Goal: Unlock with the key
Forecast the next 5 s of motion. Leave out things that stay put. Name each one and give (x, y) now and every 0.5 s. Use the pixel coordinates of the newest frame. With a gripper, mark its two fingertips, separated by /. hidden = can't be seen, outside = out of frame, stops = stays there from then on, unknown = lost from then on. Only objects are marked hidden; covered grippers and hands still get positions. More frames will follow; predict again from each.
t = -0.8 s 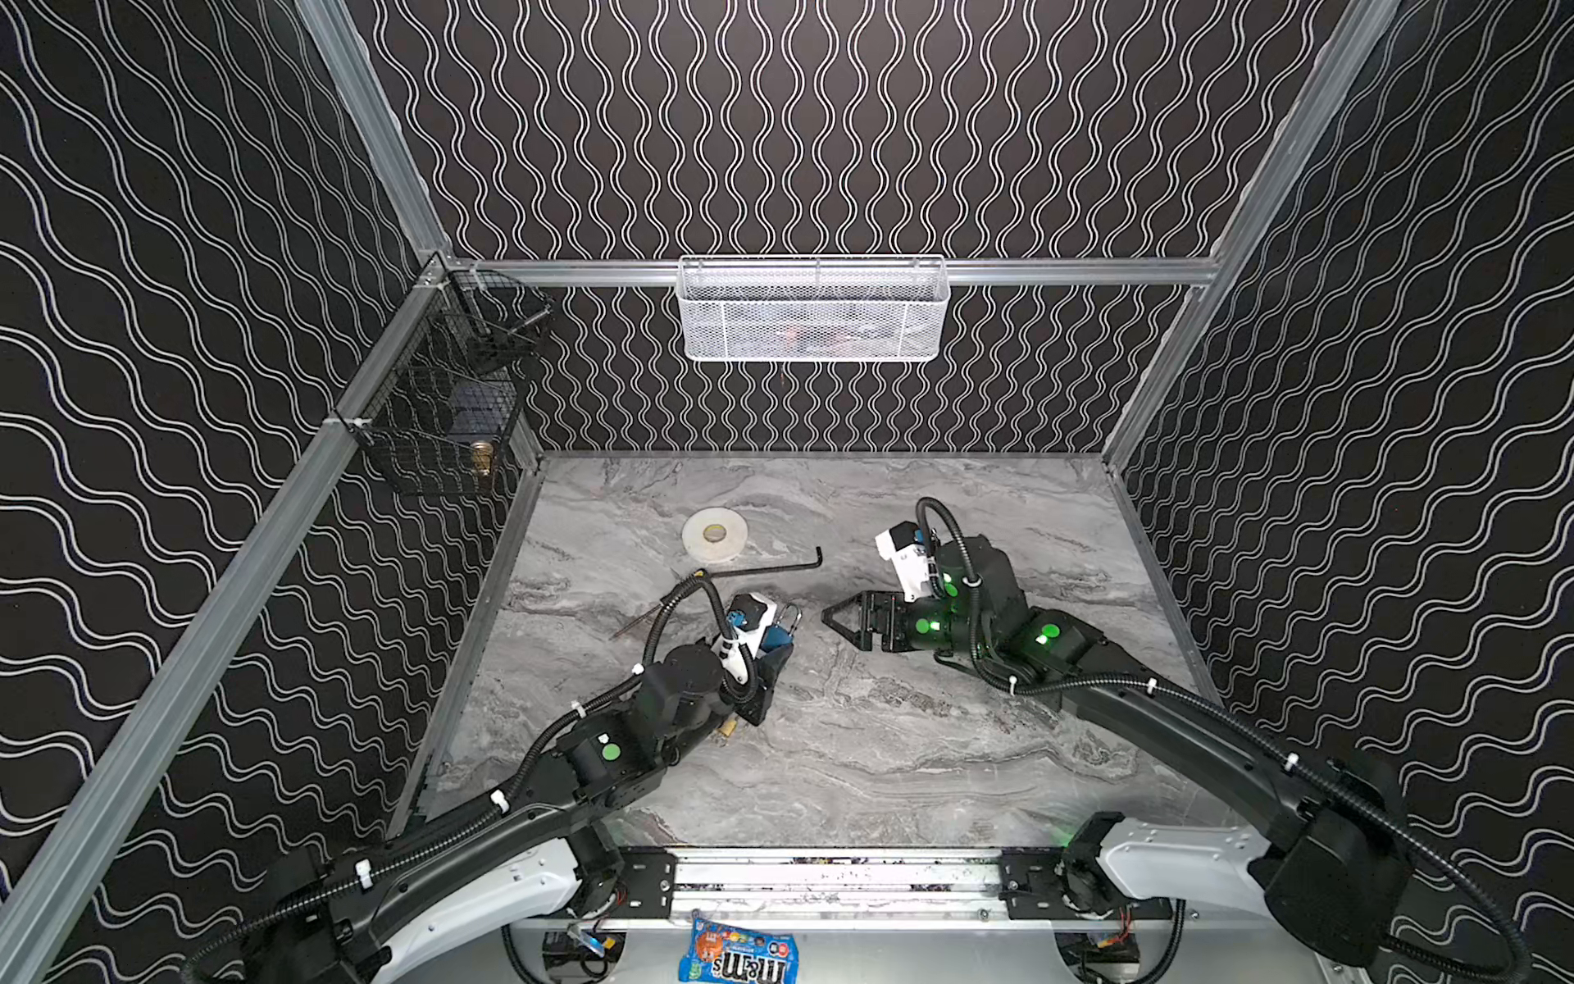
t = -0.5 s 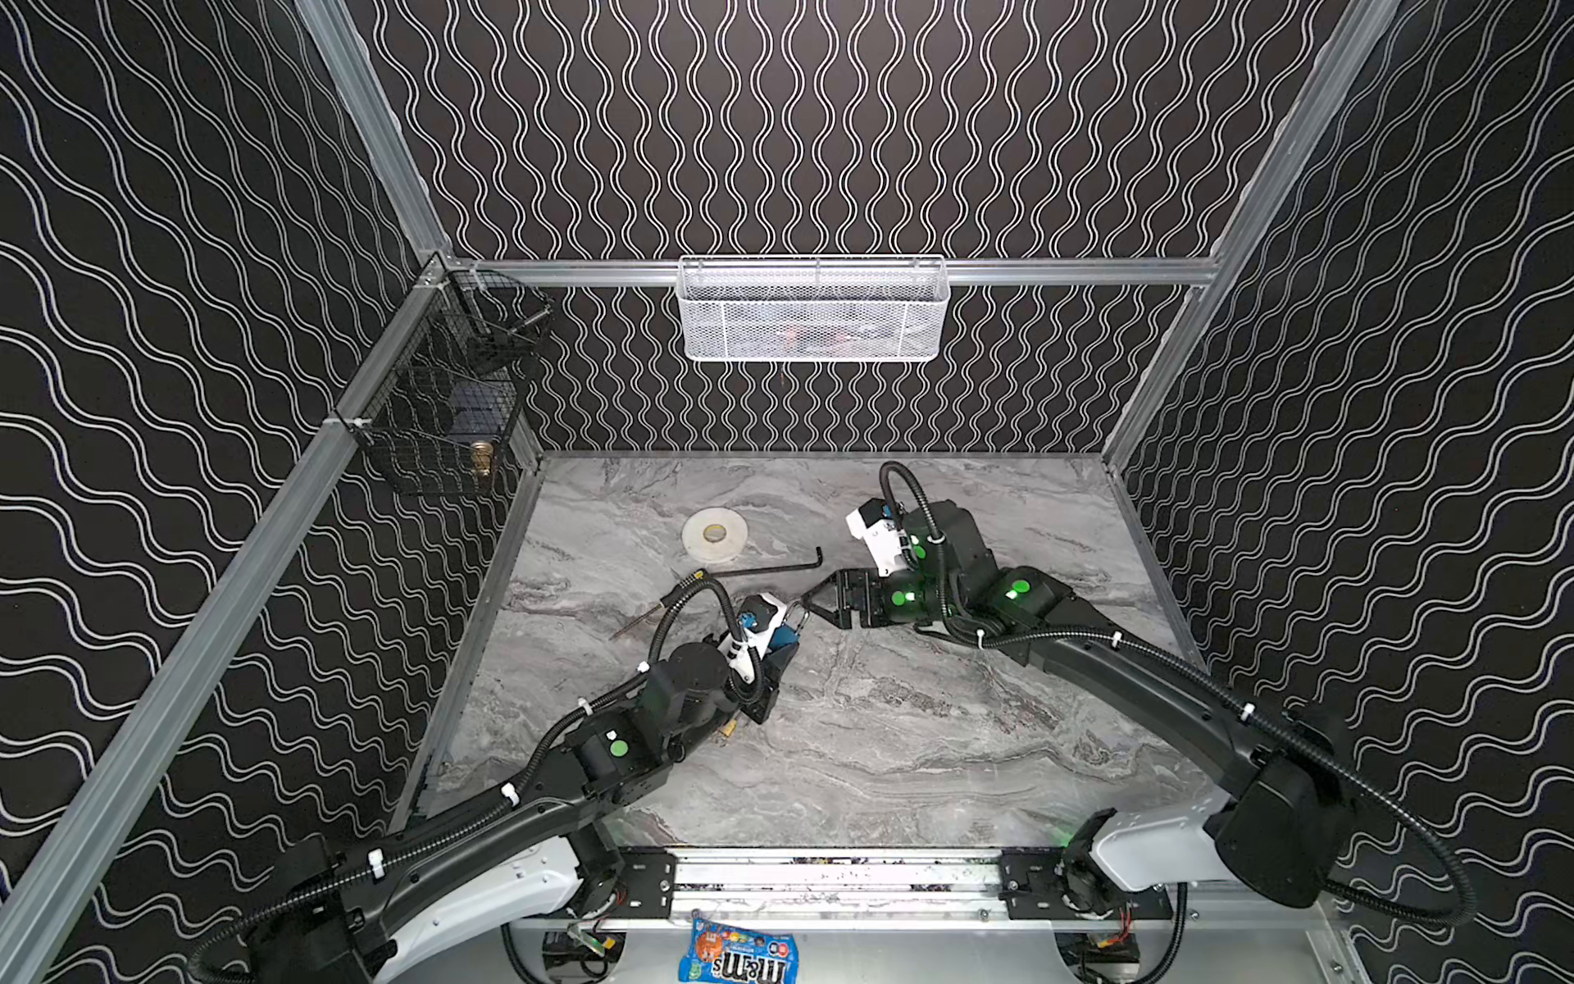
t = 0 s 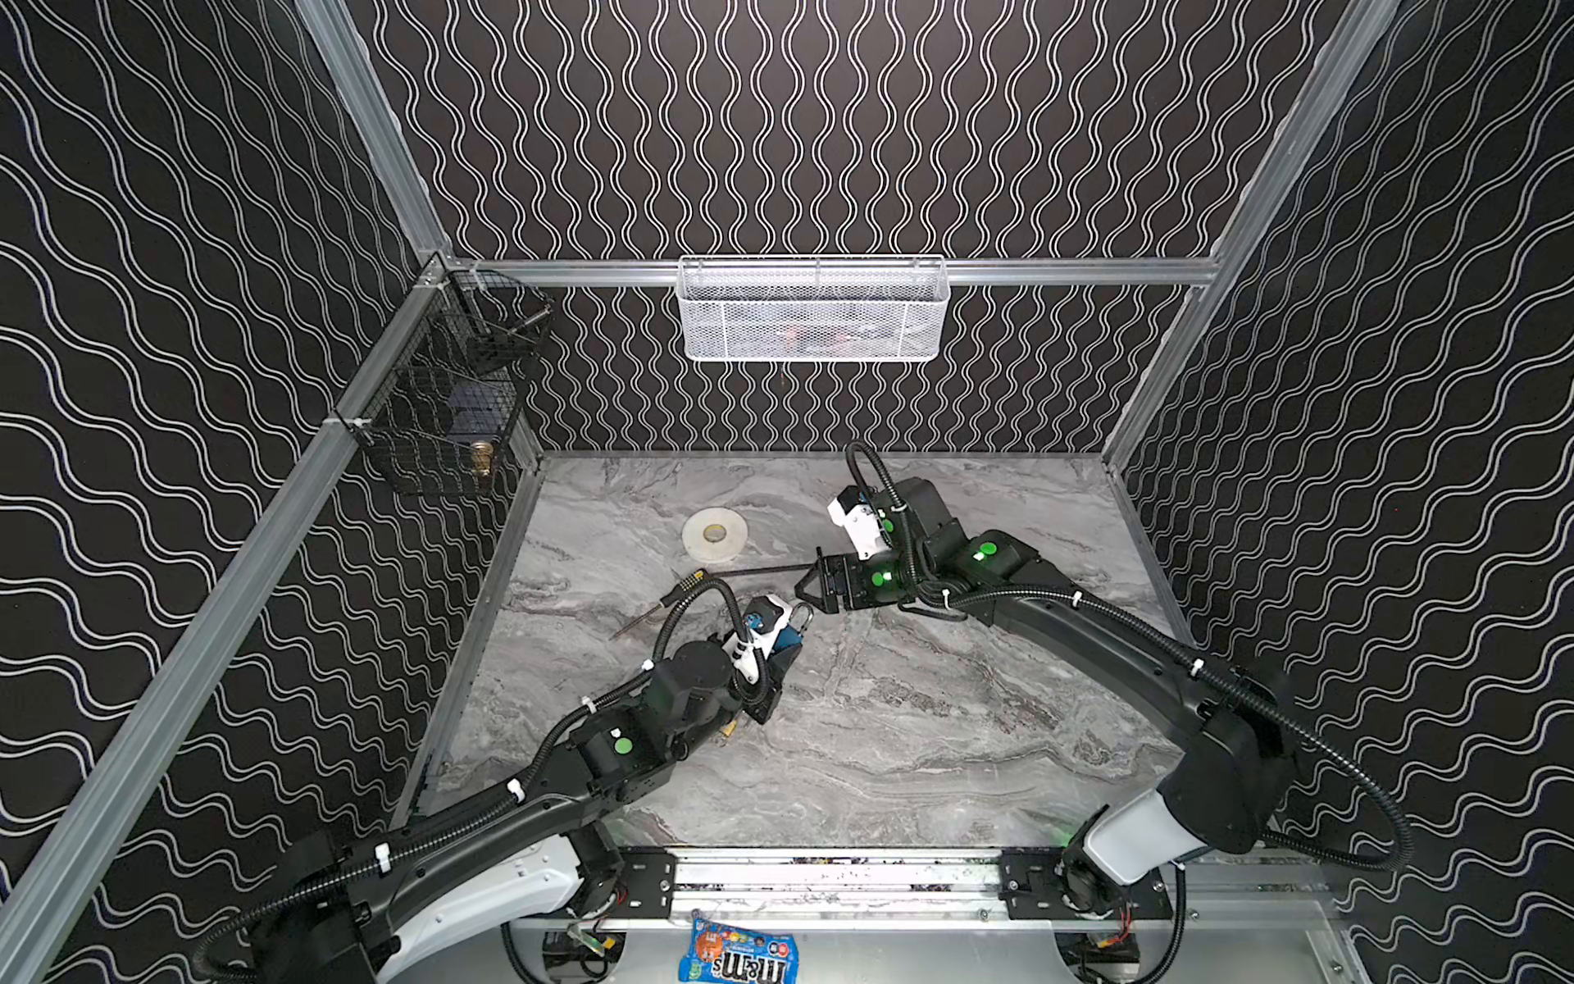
robot's left gripper: (778, 630)/(799, 646) (776, 630)/(797, 646) (776, 633)/(797, 649) (787, 643)/(808, 657) (791, 669)/(810, 682) (779, 660)/(799, 671) (777, 654)/(797, 664) (777, 643)/(805, 656) (776, 635)/(810, 650) (760, 604)/(813, 622) (582, 585)/(647, 569)
robot's right gripper: (798, 588)/(838, 579) (806, 595)/(847, 582) (823, 611)/(863, 598) (877, 615)/(924, 613) (894, 638)/(940, 641) (889, 637)/(935, 642) (884, 638)/(929, 644) (885, 633)/(929, 640) (886, 628)/(929, 635) (900, 597)/(946, 607) (1034, 574)/(1086, 603)

